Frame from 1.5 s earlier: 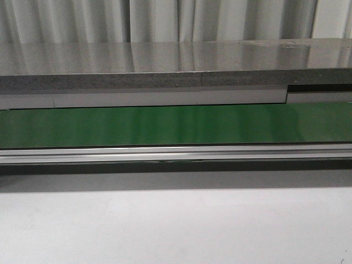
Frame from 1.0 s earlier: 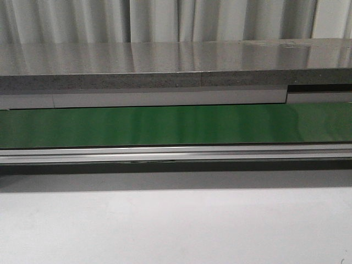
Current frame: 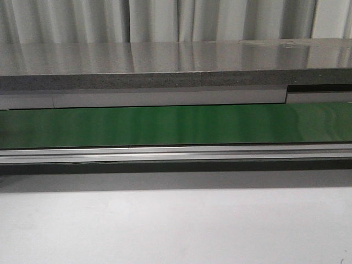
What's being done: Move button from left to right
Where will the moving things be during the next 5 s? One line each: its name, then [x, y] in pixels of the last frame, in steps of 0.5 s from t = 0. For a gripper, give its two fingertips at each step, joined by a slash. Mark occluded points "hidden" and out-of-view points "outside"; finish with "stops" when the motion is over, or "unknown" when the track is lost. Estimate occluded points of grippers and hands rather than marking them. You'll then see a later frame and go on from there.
black push button with yellow cap: hidden hidden [4, 117] [20, 121] [43, 122] [71, 121] [96, 121] [123, 120] [151, 120] [179, 120] [206, 119]

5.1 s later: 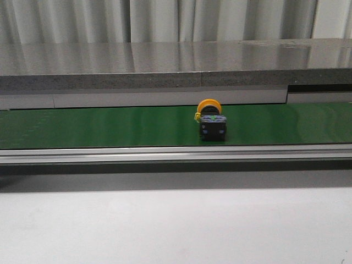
black push button with yellow cap: [211, 119] [238, 118] [265, 118] [290, 117] [312, 117] [327, 116] [329, 116] hidden hidden hidden hidden
robot's right gripper: outside outside outside outside [311, 97]/[351, 100] [318, 125]/[344, 124] [317, 107]/[343, 104] outside outside outside outside

